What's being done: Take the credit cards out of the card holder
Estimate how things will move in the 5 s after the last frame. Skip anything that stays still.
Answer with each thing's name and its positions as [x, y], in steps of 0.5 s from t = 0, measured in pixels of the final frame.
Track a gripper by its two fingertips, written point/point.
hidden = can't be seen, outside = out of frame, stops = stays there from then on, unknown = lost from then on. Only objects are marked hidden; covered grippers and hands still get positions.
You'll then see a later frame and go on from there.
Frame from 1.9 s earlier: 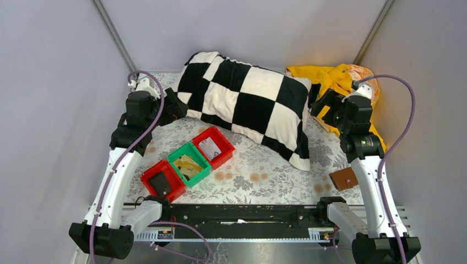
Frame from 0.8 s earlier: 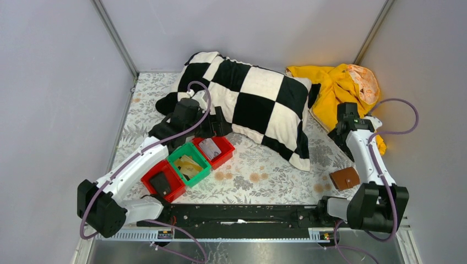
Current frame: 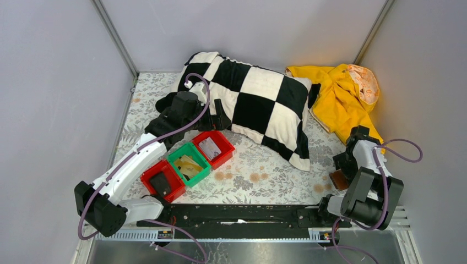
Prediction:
brown leather card holder: [344, 179] [344, 179] [344, 179] [344, 179] [345, 178] [345, 176] [343, 171] [339, 165] stops
robot's left gripper: [212, 122]/[231, 121] [212, 123]/[231, 122] [214, 123]/[233, 123] [214, 126]/[233, 126] [214, 128]/[233, 129] [214, 128]/[233, 129] [213, 127]/[233, 128] [211, 130]/[230, 131] [210, 129]/[230, 131] [210, 132]/[229, 135] [209, 132]/[228, 136]
robot's right gripper: [336, 169]/[347, 188] [334, 168]/[344, 187] [336, 166]/[347, 185] [337, 166]/[348, 185] [337, 172]/[345, 191] [336, 167]/[344, 187] [325, 159]/[338, 176] [321, 157]/[336, 172] [339, 154]/[350, 173] [339, 152]/[346, 171] [337, 154]/[344, 172]

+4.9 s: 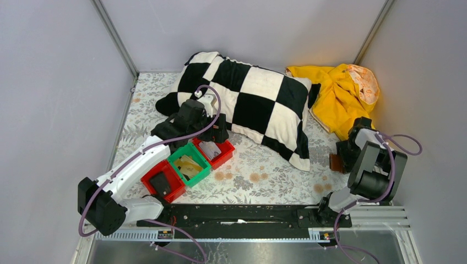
brown leather card holder: [340, 163] [330, 160] [315, 164] [293, 173] [266, 178] [260, 179] stops
robot's left gripper: [209, 132]/[228, 136] [209, 132]/[228, 136] [208, 129]/[228, 133] [205, 122]/[226, 124] [211, 138]/[230, 138] [227, 161]/[245, 160] [248, 172]/[255, 172] [252, 177]/[257, 176] stops
robot's right gripper: [337, 154]/[344, 172] [328, 151]/[338, 168] [307, 155]/[319, 169] [289, 162]/[303, 169] [254, 176]/[274, 175] [258, 170]/[274, 170] [264, 174]/[272, 174] [261, 172]/[269, 173] [259, 174]/[266, 175] [260, 176]/[266, 176] [265, 176]/[266, 176]

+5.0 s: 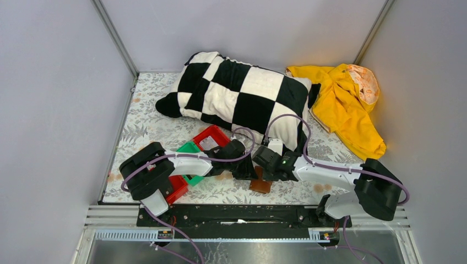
robot's left gripper: [254, 179]/[258, 178] [253, 178]/[258, 178] [250, 171]/[259, 171] [248, 158]/[259, 159] [247, 159]/[258, 160] [247, 160]/[258, 161] [247, 160]/[259, 161] [241, 147]/[255, 148] [242, 163]/[256, 163] [246, 168]/[259, 169] [248, 171]/[261, 172]
robot's right gripper: [266, 175]/[266, 175] [276, 178]/[276, 178] [282, 183]/[289, 184] [274, 180]/[287, 182] [273, 181]/[286, 184] [277, 180]/[283, 182] [278, 179]/[278, 179] [264, 163]/[264, 163] [268, 170]/[268, 170] [278, 174]/[278, 174] [287, 178]/[287, 178]

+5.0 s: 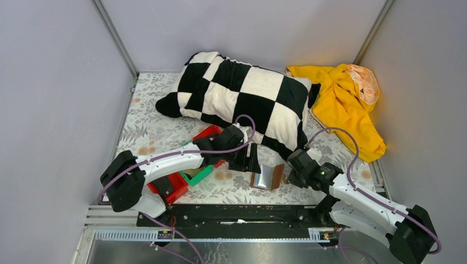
brown leather card holder: [267, 177] [271, 179] [271, 179] [269, 176] [253, 172] [254, 174] [259, 178] stops
robot's left gripper: [248, 171]/[261, 172] [252, 174]/[265, 175] [259, 176]/[270, 177] [267, 175]/[267, 175] [258, 169]/[258, 169] [261, 177]/[264, 178] [269, 183]/[274, 184] [270, 187]/[277, 188] [271, 188]/[278, 189] [262, 174]/[273, 175] [250, 174]/[261, 174]
robot's right gripper: [288, 179]/[288, 179] [295, 184]/[295, 184] [294, 184]/[294, 184] [289, 178]/[301, 183] [279, 160]/[289, 163] [276, 163]/[278, 163] [278, 173]/[279, 174] [278, 171]/[279, 171] [277, 180]/[277, 180] stops

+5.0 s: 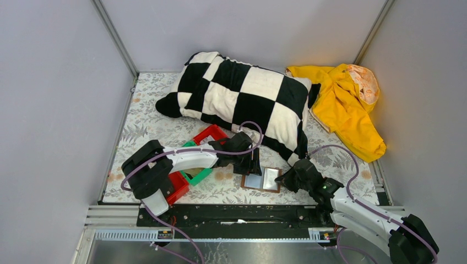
robot's left gripper: [249, 174]/[261, 174] [247, 174]/[259, 174] [246, 176]/[258, 177] [246, 174]/[260, 176] [247, 173]/[261, 175] [248, 175]/[262, 177] [255, 177]/[266, 180] [262, 178]/[272, 181] [270, 180]/[280, 182] [261, 167]/[271, 168] [255, 175]/[265, 175]
robot's right gripper: [276, 179]/[276, 179] [275, 179]/[276, 179] [275, 179]/[275, 179] [275, 179]/[275, 179] [275, 179]/[275, 179] [275, 179]/[275, 179] [275, 179]/[275, 179] [276, 179]/[276, 179] [284, 180]/[285, 181] [277, 176]/[278, 176] [275, 177]/[278, 179]

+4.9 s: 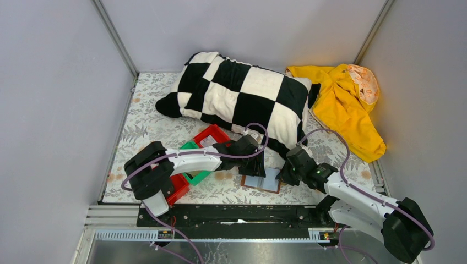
robot's left gripper: [255, 175]/[265, 175] [250, 174]/[260, 175] [253, 175]/[262, 175] [250, 174]/[259, 175] [237, 165]/[247, 165] [238, 165]/[248, 165] [257, 175]/[267, 175] [257, 178]/[266, 177] [258, 179]/[263, 178] stops
robot's right gripper: [275, 177]/[278, 178] [271, 177]/[275, 179] [267, 176]/[271, 178] [261, 172]/[265, 174] [252, 169]/[257, 171] [249, 162]/[256, 165] [268, 170]/[275, 173] [268, 175]/[275, 178] stops

